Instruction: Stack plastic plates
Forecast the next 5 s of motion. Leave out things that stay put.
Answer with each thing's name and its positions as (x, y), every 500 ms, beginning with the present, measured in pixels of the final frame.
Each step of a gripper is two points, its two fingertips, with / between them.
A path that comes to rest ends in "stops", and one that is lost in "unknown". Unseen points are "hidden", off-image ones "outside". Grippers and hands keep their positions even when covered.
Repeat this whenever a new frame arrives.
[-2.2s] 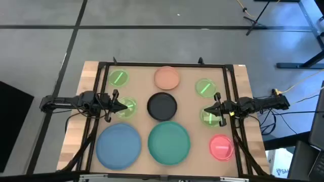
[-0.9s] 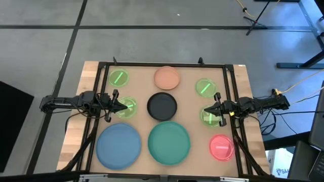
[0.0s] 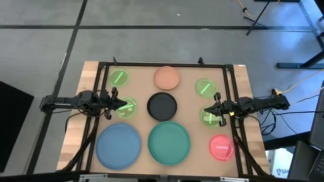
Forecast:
robot's left gripper: (127, 104)/(127, 104) (127, 101)/(127, 101) (136, 103)/(136, 103) (152, 113)/(152, 113) (158, 123)/(158, 124) (155, 117)/(156, 120) (153, 122)/(154, 126) (154, 120)/(155, 124) (154, 120)/(155, 123) (153, 120)/(153, 124) (147, 108)/(148, 113)
robot's right gripper: (204, 110)/(204, 110) (204, 110)/(204, 110) (205, 109)/(205, 109) (203, 108)/(203, 108) (191, 117)/(191, 116) (180, 122)/(180, 122) (180, 122)/(181, 116) (180, 125)/(181, 119) (179, 127)/(180, 122) (175, 126)/(175, 126) (167, 118)/(167, 118)

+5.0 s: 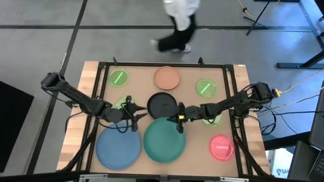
large teal plate: (165, 140) (147, 143) (130, 145) (123, 146) (124, 146) (118, 146) stops
robot's left gripper: (147, 108)/(148, 113) (148, 96)/(150, 100) (148, 92)/(150, 96) (148, 92)/(150, 97) (140, 93)/(142, 98) (153, 109)/(153, 114) (158, 121)/(157, 126) (154, 128)/(152, 133) (152, 112)/(153, 116) (155, 116)/(156, 121) (157, 121)/(157, 125)
robot's right gripper: (167, 118)/(167, 118) (145, 120)/(145, 120) (129, 124)/(129, 124) (128, 127)/(129, 124) (138, 125)/(138, 119) (169, 117)/(169, 112) (166, 111)/(167, 106) (172, 103)/(173, 98) (174, 121)/(174, 116) (174, 120)/(174, 115) (171, 122)/(170, 117)

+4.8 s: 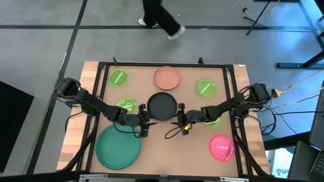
black plate: (162, 107) (162, 107) (162, 107) (156, 110) (141, 129) (122, 143) (119, 141) (118, 144) stops
robot's left gripper: (156, 119)/(157, 123) (160, 121)/(160, 125) (161, 119)/(161, 123) (159, 124)/(159, 124) (140, 147)/(140, 148) (123, 155)/(123, 156) (124, 151)/(124, 154) (139, 137)/(140, 141) (156, 113)/(157, 117) (164, 97)/(164, 101) (165, 88)/(165, 91)
robot's right gripper: (171, 123)/(170, 118) (174, 123)/(173, 117) (181, 121)/(180, 115) (184, 118)/(184, 112) (184, 118)/(184, 112) (185, 118)/(184, 112) (185, 119)/(184, 112) (187, 116)/(186, 110) (191, 117)/(191, 111) (190, 115)/(191, 110) (187, 108)/(188, 103)

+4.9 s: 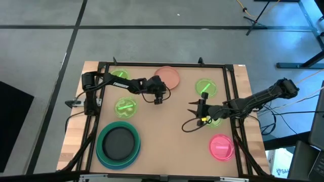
salmon plate: (167, 78) (166, 79) (164, 85) (154, 102) (136, 125) (129, 133) (123, 142) (118, 147) stops
robot's left gripper: (165, 89)/(165, 93) (164, 90)/(164, 92) (165, 98)/(165, 98) (155, 115)/(155, 115) (135, 139)/(135, 139) (117, 152)/(117, 152) (118, 154)/(117, 159) (122, 116)/(123, 120) (118, 99)/(120, 103) (122, 99)/(124, 103) (123, 96)/(125, 100)
robot's right gripper: (188, 109)/(189, 103) (185, 104)/(186, 98) (185, 101)/(186, 96) (183, 109)/(183, 103) (180, 118)/(180, 112) (176, 123)/(176, 117) (175, 124)/(175, 117) (176, 123)/(176, 117) (177, 122)/(177, 116) (177, 116)/(176, 111) (177, 117)/(176, 111)

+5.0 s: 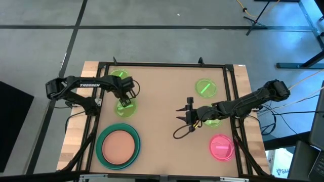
small translucent green plate: (126, 108) (126, 108) (126, 108) (127, 108) (131, 107) (134, 107) (129, 122) (118, 142) (118, 148) stops
robot's left gripper: (123, 96)/(125, 100) (123, 97)/(125, 101) (123, 94)/(125, 98) (124, 97)/(126, 101) (128, 98)/(128, 98) (131, 96)/(131, 96) (126, 111)/(126, 111) (115, 129)/(115, 129) (116, 128)/(117, 131) (130, 92)/(132, 95) (126, 83)/(128, 86)

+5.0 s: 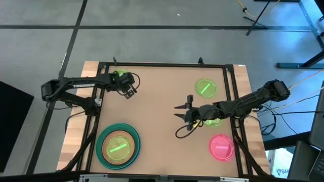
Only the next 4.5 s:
small translucent green plate: (118, 78) (118, 78) (121, 77) (127, 83) (131, 101) (129, 123) (121, 138) (118, 144) stops
robot's left gripper: (126, 83)/(128, 86) (125, 83)/(126, 86) (126, 84)/(126, 84) (129, 87)/(129, 87) (133, 111)/(133, 111) (129, 130)/(129, 130) (115, 149)/(115, 149) (116, 151)/(115, 154) (132, 143)/(131, 146) (147, 138)/(146, 140)
robot's right gripper: (175, 114)/(175, 108) (175, 114)/(175, 108) (175, 114)/(175, 108) (175, 114)/(175, 108) (175, 117)/(175, 112) (175, 121)/(174, 115) (177, 129)/(176, 123) (177, 128)/(176, 121) (180, 120)/(180, 114) (193, 104)/(195, 100)

